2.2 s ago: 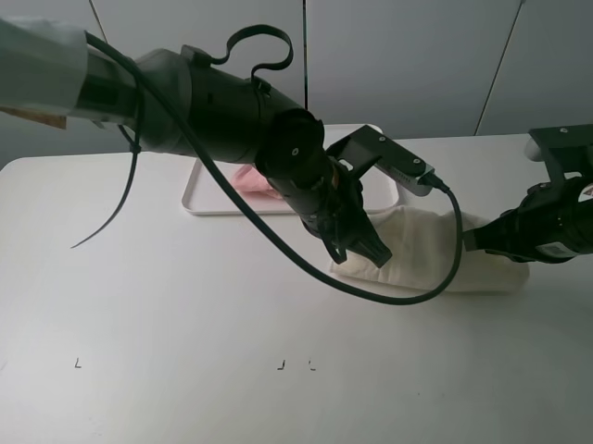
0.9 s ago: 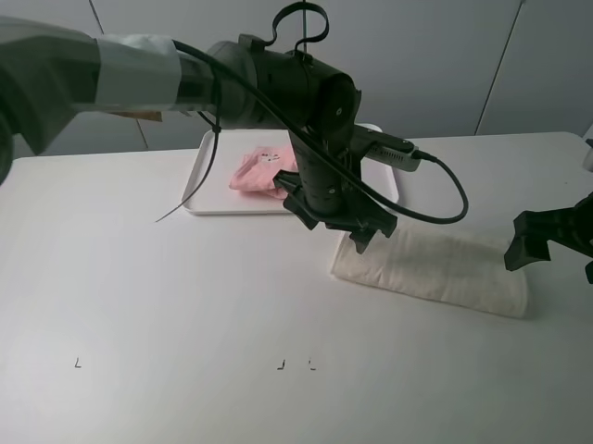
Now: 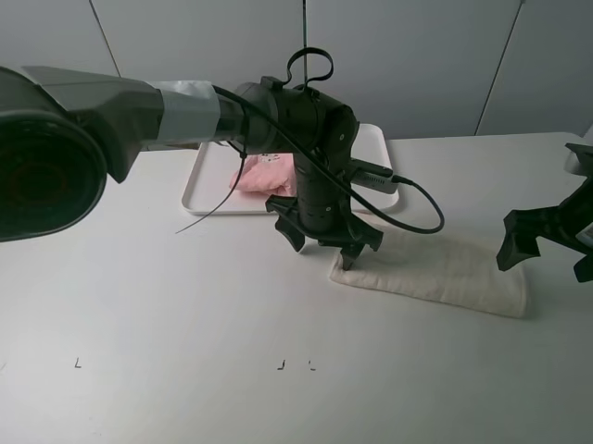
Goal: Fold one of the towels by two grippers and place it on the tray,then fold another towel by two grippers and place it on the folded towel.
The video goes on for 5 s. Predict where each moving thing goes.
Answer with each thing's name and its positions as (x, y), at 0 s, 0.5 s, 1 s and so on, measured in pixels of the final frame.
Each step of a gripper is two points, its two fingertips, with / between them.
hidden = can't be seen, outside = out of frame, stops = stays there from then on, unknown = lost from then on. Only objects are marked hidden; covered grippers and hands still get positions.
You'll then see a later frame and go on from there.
cream towel: (429, 267) (418, 273) (414, 275) (414, 275) (414, 275) (414, 275) (415, 274) (416, 273) (397, 267) (381, 264) (373, 262)
left gripper: (297, 252)/(346, 270) (286, 256)/(335, 277) stops
right gripper: (501, 270)/(579, 282) (492, 273)/(566, 285) (470, 278)/(541, 287) (461, 280)/(523, 287) (463, 287)/(519, 292) (472, 287)/(494, 288) (478, 285)/(485, 283) (481, 280)/(487, 277) (441, 255)/(447, 257) (408, 243)/(413, 247) (387, 242)/(393, 248)

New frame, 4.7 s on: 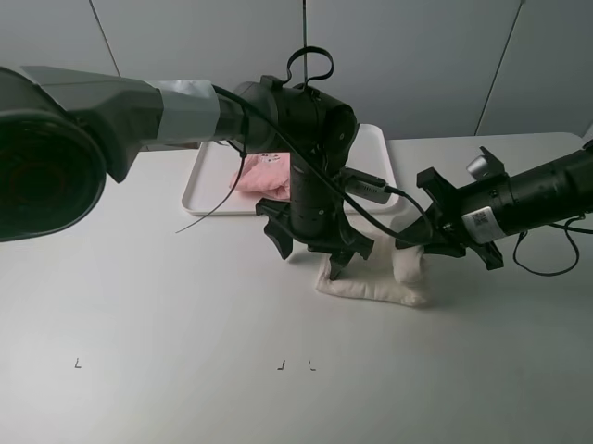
cream towel: (375, 263) (373, 261) (370, 260) (367, 259) (366, 258) stops
left gripper: (284, 259)/(333, 279) (285, 259)/(332, 279) (283, 249)/(330, 267) (278, 218)/(326, 233) (277, 188)/(325, 202) (277, 180)/(324, 193) stops
right gripper: (396, 243)/(401, 248) (381, 247)/(387, 252) (373, 251)/(379, 258) (368, 245)/(382, 257) (357, 237)/(379, 257) (366, 219)/(384, 247) (389, 211)/(411, 244) (394, 232)/(421, 260) (383, 240)/(414, 264) (379, 247)/(413, 268) (380, 253)/(403, 267)

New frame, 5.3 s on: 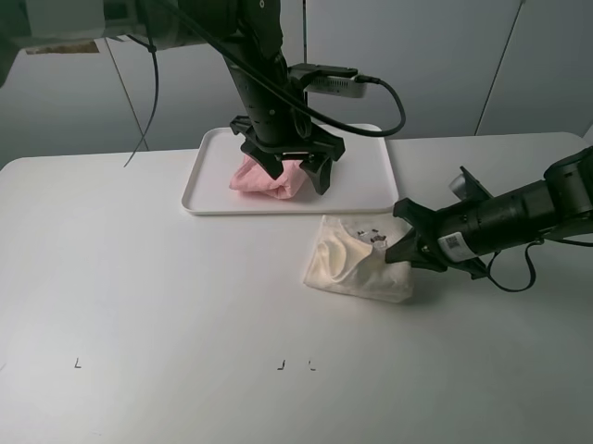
cream towel: (360, 258) (351, 251) (346, 214) (322, 118) (265, 102) (269, 142) (272, 150) stops
left gripper: (276, 179)/(321, 194) (283, 185)/(326, 200) (260, 204)/(269, 209) (247, 215)/(255, 219) (254, 210)/(262, 213) (256, 210)/(263, 213) (256, 210)/(263, 213) (255, 212)/(262, 214) (175, 188)/(183, 189) outside outside
right gripper: (385, 256)/(389, 261) (374, 245)/(377, 251) (365, 196)/(367, 203) (334, 95)/(337, 101) (274, 76)/(277, 82) (279, 130)/(283, 134) (261, 138)/(304, 155) (281, 114)/(333, 123) (352, 121)/(415, 114) outside outside

